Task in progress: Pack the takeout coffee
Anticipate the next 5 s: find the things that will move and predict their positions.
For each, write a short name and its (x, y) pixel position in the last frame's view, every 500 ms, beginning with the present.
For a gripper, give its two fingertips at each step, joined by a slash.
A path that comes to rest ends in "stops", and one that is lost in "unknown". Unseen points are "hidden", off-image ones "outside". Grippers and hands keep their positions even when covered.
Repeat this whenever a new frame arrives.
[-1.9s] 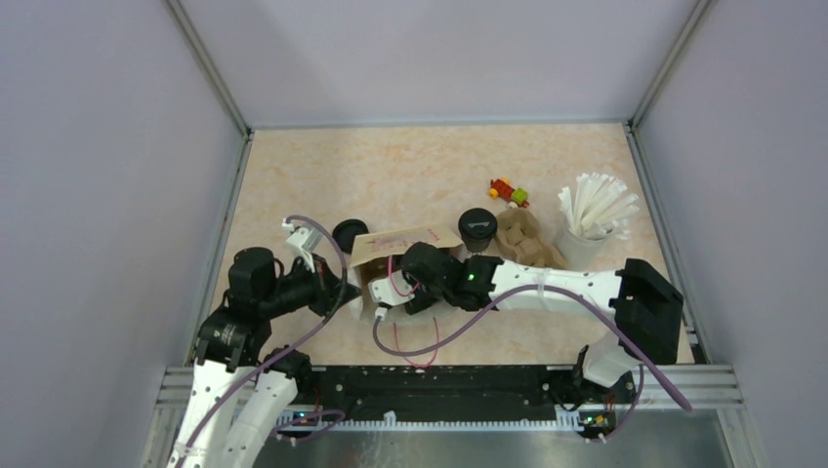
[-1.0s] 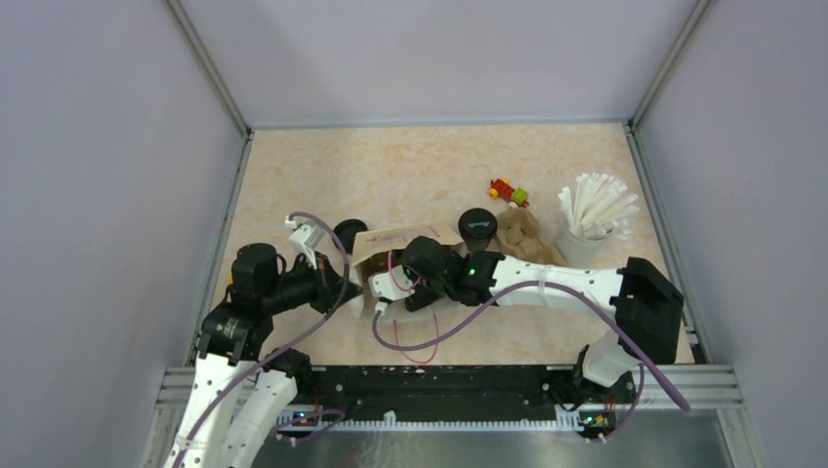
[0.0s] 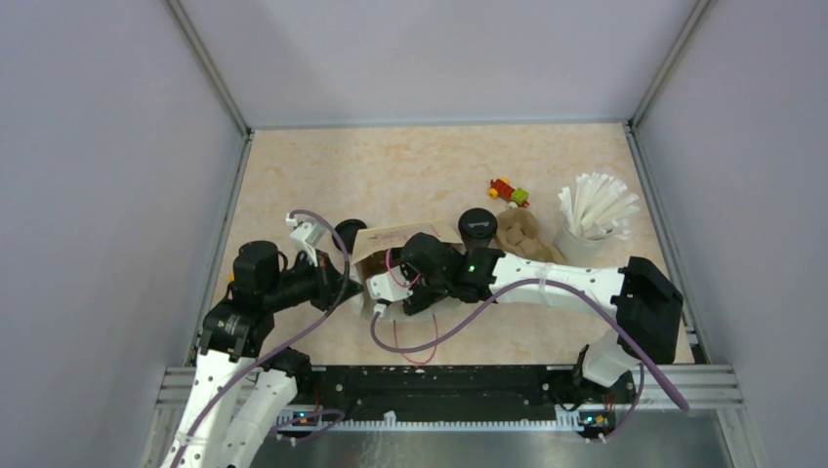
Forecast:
paper bag with pink handles: (408, 271) (409, 270) (411, 269) (413, 273) (411, 272) (409, 267) (407, 264) (406, 259) (402, 255) (398, 254) (394, 257)
robot's left gripper: (362, 285)/(362, 285) (362, 285)/(362, 285) (363, 285)/(363, 285) (362, 285)/(362, 285) (362, 285)/(362, 285) (362, 284)/(362, 284) (362, 279)/(362, 279) (363, 272)/(363, 272) (365, 271)/(365, 271) (362, 270)/(362, 270) (352, 266)/(359, 264)
robot's right gripper: (422, 282)/(413, 249) (421, 280)/(413, 246) (423, 278)/(418, 251) (424, 270)/(422, 260) (433, 274)/(431, 266) (432, 268)/(431, 258) (430, 270)/(429, 256) (424, 261)/(423, 246) (427, 252)/(427, 233) (422, 250)/(426, 226) (419, 225)/(434, 196)

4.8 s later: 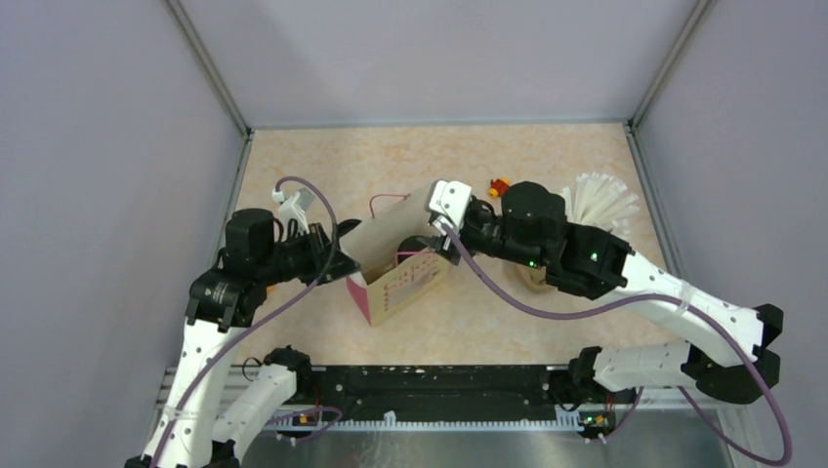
robot's left gripper: (356, 264)/(360, 264) (332, 259)/(360, 256) (308, 198)/(347, 197) (363, 145)/(400, 148) (467, 177)/(498, 195) (473, 208)/(502, 228) (469, 210)/(498, 230) stops
robot's right gripper: (418, 234)/(428, 208) (419, 219)/(447, 186) (424, 220)/(463, 201) (483, 222)/(524, 207) (530, 225)/(568, 214) (542, 225)/(580, 212) (551, 229)/(590, 214) (553, 230)/(591, 213) (552, 232)/(590, 215) stops

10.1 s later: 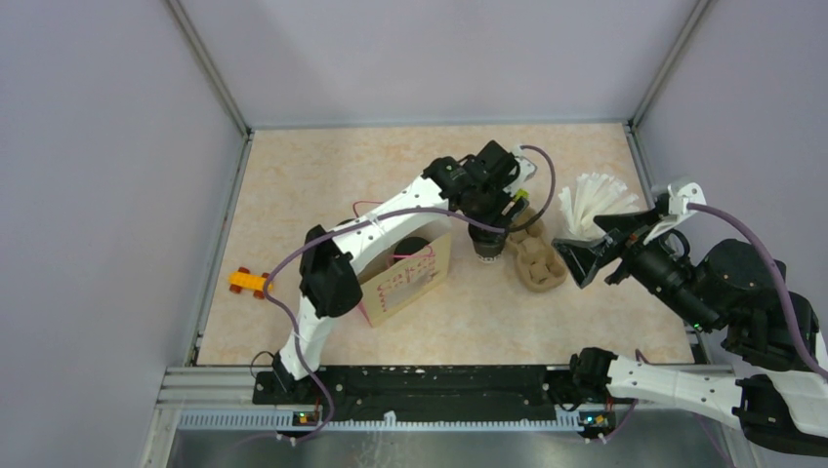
black lidded coffee cup: (489, 237) (493, 289) (485, 302) (485, 301) (484, 301) (484, 301) (484, 301) (486, 297) (494, 268) (488, 195) (416, 181)
robot's left gripper: (478, 215)/(501, 236) (486, 263)/(506, 288) (475, 277)/(499, 308) (479, 264)/(505, 297) (477, 274)/(499, 308) (479, 275)/(499, 309) (478, 279)/(498, 314) (479, 281)/(496, 311) (483, 257)/(504, 287) (461, 181)/(495, 209) (375, 180)/(416, 203)
robot's right gripper: (554, 237)/(591, 216) (556, 235)/(593, 215) (573, 227)/(612, 209) (573, 227)/(612, 209) (579, 224)/(619, 206) (580, 225)/(620, 207) (580, 225)/(619, 207) (580, 225)/(619, 207) (564, 230)/(602, 212) (540, 248)/(569, 225) (470, 233)/(506, 212)

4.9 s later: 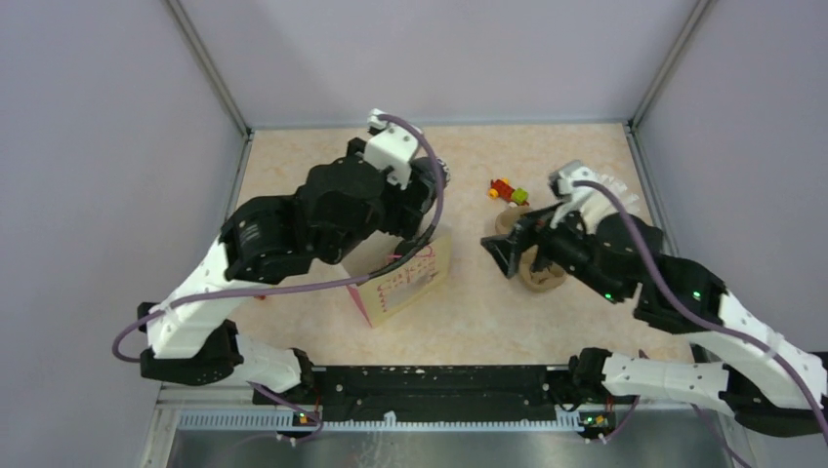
paper bag with pink handles: (392, 259) (392, 259) (393, 258) (395, 256) (417, 247) (438, 243) (442, 244) (444, 244) (445, 245) stops
black lidded coffee cup: (423, 178) (364, 199) (358, 205) (347, 206) (360, 207) (403, 226) (406, 241) hidden hidden hidden hidden
black lidded coffee cup: (413, 257) (413, 257) (413, 257) (415, 256) (438, 247) (456, 247) (459, 252) (459, 252) (458, 252) (459, 253) hidden
robot's left gripper: (388, 177)/(428, 199) (321, 198)/(362, 220) (317, 211)/(355, 236) (301, 200)/(340, 223) (329, 200)/(366, 228) (372, 214)/(403, 246) (376, 223)/(402, 259) (386, 216)/(409, 254) (393, 222)/(412, 261) (400, 228)/(417, 268) (407, 235)/(421, 275)
robot's right gripper: (482, 236)/(517, 215) (433, 201)/(465, 187) (420, 206)/(439, 196) (428, 204)/(432, 201) (461, 199)/(461, 199) (481, 204)/(481, 204) (480, 213)/(489, 209) (462, 190)/(482, 178) (472, 203)/(491, 196) (482, 213)/(499, 208) (493, 224)/(496, 223)

